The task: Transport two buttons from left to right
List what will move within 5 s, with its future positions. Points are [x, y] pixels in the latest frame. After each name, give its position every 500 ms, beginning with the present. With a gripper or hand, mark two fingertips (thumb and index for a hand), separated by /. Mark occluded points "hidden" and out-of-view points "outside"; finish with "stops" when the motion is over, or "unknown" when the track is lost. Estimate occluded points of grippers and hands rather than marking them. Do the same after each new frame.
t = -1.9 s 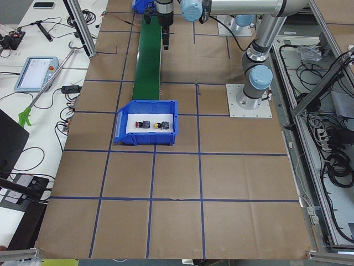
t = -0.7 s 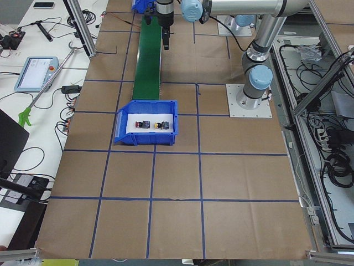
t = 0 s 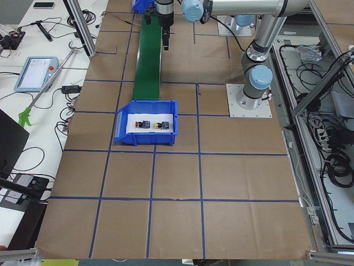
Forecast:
yellow push button: [162, 125] [162, 125] [162, 125] [162, 125] [162, 125] [162, 125] [162, 125] [162, 125] [162, 125] [161, 125] [156, 118]
robot's left gripper: [167, 50]/[167, 39] [164, 58]/[165, 46] [162, 79]/[163, 65] [161, 101]/[161, 86] [157, 113]/[158, 98] [155, 122]/[155, 107] [156, 127]/[157, 113] [157, 130]/[157, 117] [158, 131]/[159, 118] [159, 128]/[159, 122] [156, 126]/[156, 121]

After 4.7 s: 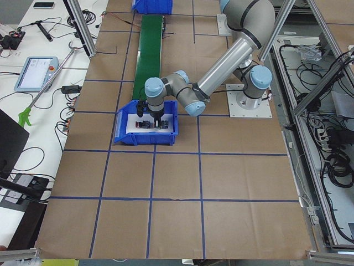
yellow push button: [161, 125] [154, 115] [147, 106] [143, 91] [143, 68] [144, 70] [146, 74] [147, 77] [147, 75] [147, 73] [147, 71]
robot's left gripper: [159, 127]/[159, 122] [154, 124]/[154, 119] [147, 116]/[147, 110] [137, 93]/[138, 88] [140, 70]/[140, 66] [143, 71]/[144, 68] [144, 78]/[144, 74] [145, 79]/[145, 76] [143, 80]/[144, 70] [145, 70]/[146, 59] [146, 64]/[147, 53]

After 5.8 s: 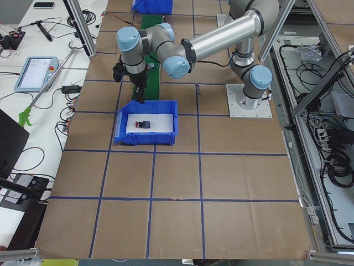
yellow push button: [148, 66] hidden hidden [148, 58] [148, 56] [148, 54] [149, 52] [149, 50] hidden hidden hidden
red push button: [143, 125] [143, 125] [143, 125] [143, 125] [143, 125] [142, 121] [142, 115] [141, 107] [141, 91] [140, 76] [141, 78]
robot's left gripper: [143, 102]/[145, 88] [138, 116]/[141, 101] [138, 122]/[141, 108] [140, 127]/[142, 113] [141, 130]/[143, 117] [142, 128]/[143, 121] [140, 123]/[141, 117] [141, 111]/[142, 104] [138, 97]/[139, 91] [139, 79]/[140, 74] [143, 77]/[145, 72]

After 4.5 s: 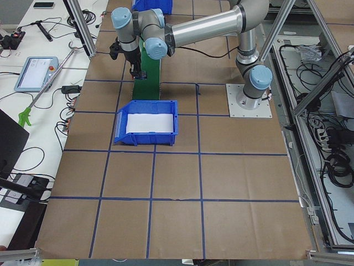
red push button: [140, 75] [141, 78] [142, 81] [143, 81] [144, 81] [145, 80] [145, 77] [145, 75] [145, 72] [146, 70] [146, 67]
robot's left gripper: [139, 79]/[140, 73] [143, 77]/[145, 72] [143, 83]/[144, 78] [142, 84]/[144, 80] [144, 84]/[145, 79] [143, 82]/[146, 71] [146, 67]/[149, 56] [157, 52]/[158, 41] [161, 49]/[163, 38] stops
robot's right gripper: outside outside [182, 2]/outside [168, 12]/[167, 5] [156, 16]/[156, 9] [155, 20]/[155, 13] [153, 22]/[153, 15] [153, 24]/[154, 17] [153, 27]/[154, 20] [154, 30]/[154, 23] [154, 30]/[154, 25]

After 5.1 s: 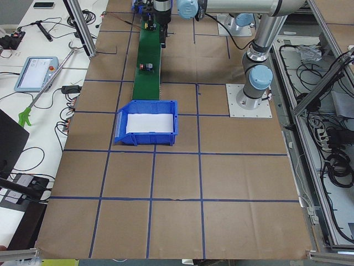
red push button: [146, 66] [146, 64] [146, 62] [147, 59] [147, 57] [147, 55] [148, 53] [148, 51] [148, 48] [148, 46] [148, 44]
human hand: outside outside outside outside [6, 94]/[13, 95] [4, 90]/[10, 92] [3, 86]/[7, 89] [2, 83]/[5, 86] outside outside outside
robot's right gripper: [154, 29]/[154, 26] [153, 15]/[154, 12] outside outside outside outside [163, 1]/outside [164, 3]/[163, 1] [163, 0]/outside outside outside

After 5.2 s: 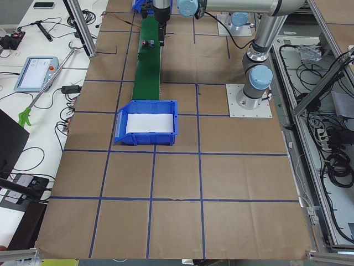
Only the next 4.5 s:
red push button: [148, 43] [148, 42] [148, 39] [149, 38] [149, 36] [149, 34] [149, 32] [149, 30] [150, 28] [150, 27]
robot's right gripper: outside [165, 3]/outside [166, 8]/[167, 0] [165, 11]/[166, 4] [159, 14]/[160, 7] [156, 20]/[157, 13] [153, 24]/[154, 18] [152, 29]/[153, 22] [153, 32]/[154, 25] [155, 31]/[156, 28]

